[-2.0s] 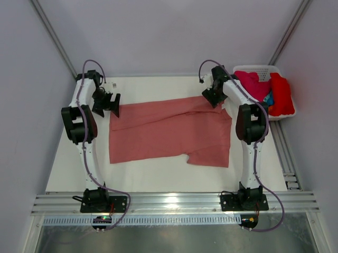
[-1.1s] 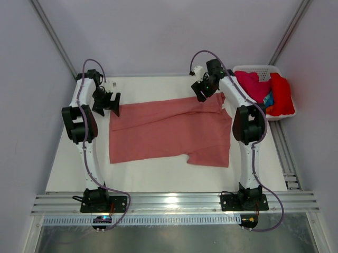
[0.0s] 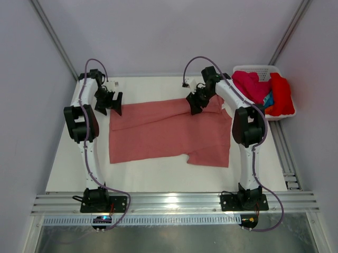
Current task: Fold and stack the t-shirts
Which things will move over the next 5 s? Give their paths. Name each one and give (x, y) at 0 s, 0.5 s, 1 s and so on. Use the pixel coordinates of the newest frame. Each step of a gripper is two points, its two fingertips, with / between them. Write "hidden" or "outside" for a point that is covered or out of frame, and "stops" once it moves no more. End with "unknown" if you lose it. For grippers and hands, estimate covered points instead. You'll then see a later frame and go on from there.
robot's right gripper: (192, 114)/(196, 108) (191, 117)/(195, 111) (192, 118)/(196, 112) (192, 118)/(197, 112) (192, 116)/(197, 110) (194, 116)/(196, 113) (195, 115)/(195, 115) (192, 118)/(197, 113) (189, 118)/(194, 113) (185, 115)/(189, 109) (186, 117)/(190, 111)

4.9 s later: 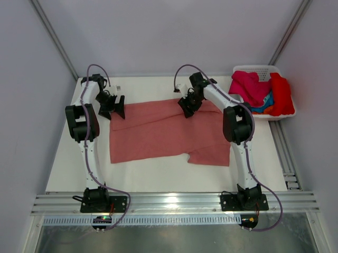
robot's left gripper: (112, 120)/(125, 118) (112, 120)/(125, 118) (112, 118)/(125, 117) (111, 119)/(125, 120) (109, 124)/(124, 125) (108, 135)/(123, 145) (108, 148)/(121, 159) (113, 148)/(124, 161) (108, 150)/(120, 163) (114, 155)/(118, 161) (118, 157)/(119, 157)
robot's right gripper: (186, 117)/(190, 111) (186, 117)/(190, 111) (189, 115)/(194, 108) (211, 113)/(221, 105) (213, 124)/(222, 115) (222, 149)/(228, 138) (227, 161)/(234, 150) (227, 158)/(233, 147) (228, 154)/(234, 143) (230, 153)/(230, 153) (230, 154)/(230, 154)

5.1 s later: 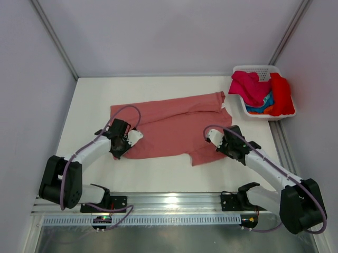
salmon red t-shirt: (174, 129) (174, 124) (171, 115) (170, 112) (170, 109) stops
robot's left gripper: (120, 155)/(120, 155) (120, 137)/(120, 138) (112, 116)/(112, 116) (114, 109)/(115, 109) (114, 99)/(115, 99) (114, 99)/(115, 99) (115, 99)/(116, 100) (107, 91)/(120, 99) (109, 92)/(123, 99) (128, 97)/(142, 104) (132, 101)/(145, 108)
robot's right gripper: (229, 150)/(229, 150) (224, 129)/(224, 129) (224, 107)/(224, 107) (219, 101)/(219, 101) (220, 89)/(220, 89) (219, 91)/(219, 91) (218, 91)/(218, 91) (213, 103)/(226, 94) (210, 96)/(223, 86) (198, 94)/(211, 83) (203, 108)/(216, 98)

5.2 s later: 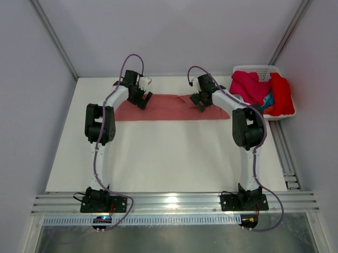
salmon red t-shirt: (170, 107) (170, 107) (170, 107) (167, 110) (165, 115) (164, 123) (164, 130) stops
robot's left gripper: (132, 101)/(145, 108) (129, 98)/(142, 106) (122, 96)/(134, 105) (118, 99)/(130, 110) (118, 111)/(130, 122) (134, 125)/(144, 137) (148, 135)/(157, 147) (165, 139)/(173, 153) (147, 120)/(158, 134) (129, 122)/(141, 134) (128, 124)/(139, 136)

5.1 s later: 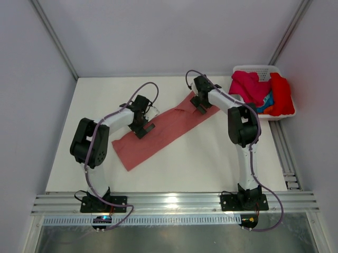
salmon red t-shirt: (165, 130) (164, 131) (171, 139) (180, 143) (186, 141) (188, 140) (185, 140) stops
robot's left gripper: (128, 124)/(139, 137) (129, 128)/(139, 142) (144, 142)/(153, 157) (160, 148)/(167, 163) (175, 146)/(184, 161) (177, 145)/(187, 159) (163, 154)/(171, 170) (171, 159)/(175, 176) (167, 153)/(171, 171) (163, 111)/(175, 128) (167, 144)/(172, 163)
robot's right gripper: (206, 111)/(218, 100) (204, 107)/(215, 96) (202, 105)/(213, 95) (198, 105)/(209, 94) (193, 103)/(204, 92) (192, 102)/(203, 91) (191, 102)/(203, 91) (191, 102)/(202, 91) (190, 102)/(201, 91) (193, 92)/(206, 81) (225, 105)/(243, 95)

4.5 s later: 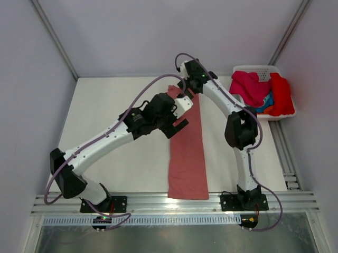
salmon red t-shirt: (186, 143) (186, 143) (186, 143) (186, 143) (186, 143) (186, 143) (186, 143) (186, 143) (188, 138) (187, 127) (186, 122)
robot's left gripper: (163, 112)/(176, 129) (167, 140)/(172, 159) (184, 178)/(179, 198) (192, 175)/(192, 196) (192, 181)/(191, 201) (190, 182)/(190, 201) (189, 185)/(189, 202) (189, 195)/(189, 195) (197, 183)/(197, 184) (192, 148)/(192, 148) (190, 128)/(190, 128)
robot's right gripper: (192, 94)/(205, 83) (223, 102)/(241, 92) (234, 114)/(252, 106) (233, 115)/(250, 107) (233, 117)/(250, 108) (233, 117)/(250, 109) (234, 117)/(251, 109) (234, 117)/(251, 109) (234, 117)/(251, 109) (236, 115)/(254, 108) (240, 113)/(258, 107)

